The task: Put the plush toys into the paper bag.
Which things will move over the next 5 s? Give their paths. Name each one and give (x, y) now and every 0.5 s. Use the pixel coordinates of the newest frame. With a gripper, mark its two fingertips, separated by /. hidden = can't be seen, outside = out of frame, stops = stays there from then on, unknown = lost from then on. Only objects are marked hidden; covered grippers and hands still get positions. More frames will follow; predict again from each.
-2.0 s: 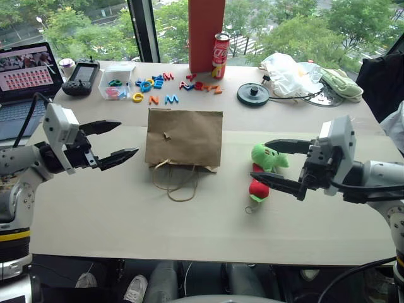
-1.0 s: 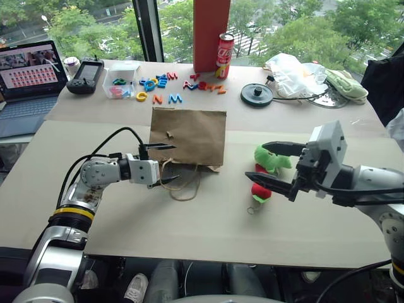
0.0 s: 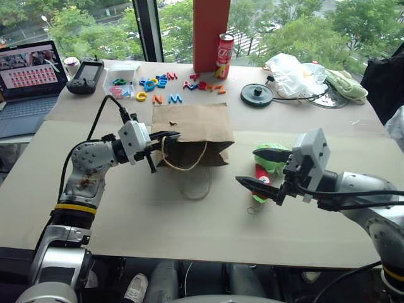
brown paper bag: (193, 135) (196, 138) (199, 138) (198, 137) (198, 136) (198, 134) stops
green plush toy: (270, 157) (270, 157) (270, 157) (270, 157) (269, 157) (269, 157) (266, 157) (266, 157) (285, 129) (251, 126) (213, 129)
left gripper: (180, 133)/(180, 135) (187, 129)/(187, 132) (194, 126)/(194, 129) (194, 116)/(193, 119) (193, 112)/(193, 114) (191, 116)/(191, 118) (192, 116)/(192, 118) (193, 113)/(193, 116) (193, 111)/(193, 114) (195, 112)/(195, 115) (198, 114)/(198, 116)
right gripper: (252, 152)/(235, 177) (224, 162)/(206, 177) (215, 153)/(211, 157) (209, 161)/(206, 165) (213, 162)/(211, 166) (247, 154)/(241, 161) (265, 151)/(255, 158) (264, 156)/(259, 160) (287, 126)/(283, 129) (252, 123)/(248, 126) (214, 124)/(210, 127)

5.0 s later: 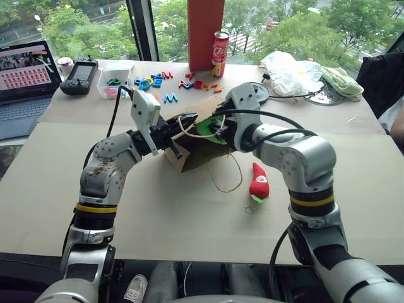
brown paper bag: (200, 132) (194, 131) (196, 132) (194, 131) (194, 133) (193, 133) (193, 133) (192, 134) (192, 134) (193, 134) (196, 128)
green plush toy: (213, 129) (208, 128) (199, 131) (198, 133) (198, 134) (198, 134) hidden (196, 134) (196, 134) (196, 134) (203, 126)
red chili plush toy: (259, 184) (259, 184) (259, 184) (261, 184) (259, 182) (228, 149) (195, 146) (191, 151) (192, 151) (192, 151) (198, 138)
right gripper: (214, 124)/(210, 127) (215, 116)/(210, 133) (253, 123)/(240, 139) (263, 169)/(246, 184) (260, 182)/(256, 189) (229, 150)/(224, 154) (195, 142)/(190, 148) (199, 149)/(193, 156) (222, 157)/(210, 170) (215, 162)/(212, 165) (232, 134)/(229, 137)

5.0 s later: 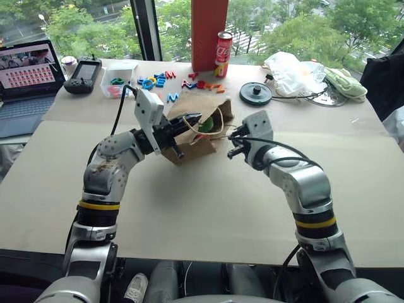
brown paper bag: (196, 128) (214, 131) (211, 132) (212, 132) (212, 132) (213, 132) (213, 131) (215, 129) (216, 129) (218, 129) (214, 128)
green plush toy: (203, 126) (217, 130) (215, 133) (215, 133) (215, 133) (217, 133) (217, 133) hidden hidden hidden hidden
red chili plush toy: (198, 138) hidden hidden (206, 145) (206, 145) (206, 145) (206, 145) hidden hidden hidden hidden
left gripper: (201, 114)/(201, 116) (196, 110)/(197, 113) (193, 100)/(194, 102) (186, 98)/(202, 110) (163, 112)/(179, 122) (170, 132)/(184, 144) (178, 139)/(192, 154) (182, 141)/(198, 157) (190, 141)/(201, 151) (196, 143)/(199, 145) (191, 139)/(193, 141)
right gripper: (232, 134)/(229, 137) (239, 115)/(236, 118) (234, 121)/(231, 123) (241, 113)/(218, 131) (249, 103)/(223, 126) (229, 135)/(223, 142) (212, 154)/(210, 157) (203, 139)/(201, 141) (202, 139)/(200, 141) (208, 140)/(206, 142) (227, 139)/(226, 141)

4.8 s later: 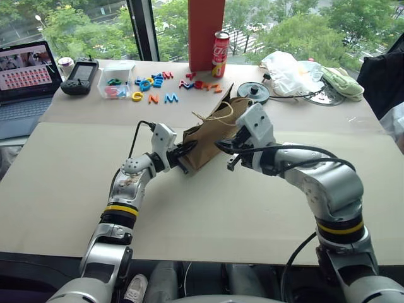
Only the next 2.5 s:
brown paper bag: (217, 129) (208, 126) (204, 139) (211, 183) (214, 181) (217, 179)
left gripper: (195, 141)/(198, 143) (184, 136)/(186, 138) (175, 146)/(177, 148) (182, 179)/(183, 182) (180, 169)/(181, 181) (178, 158)/(179, 180)
right gripper: (216, 142)/(215, 144) (243, 135)/(242, 137) (270, 127)/(270, 129) (279, 149)/(279, 151) (278, 152)/(278, 154) (277, 155)/(277, 157)

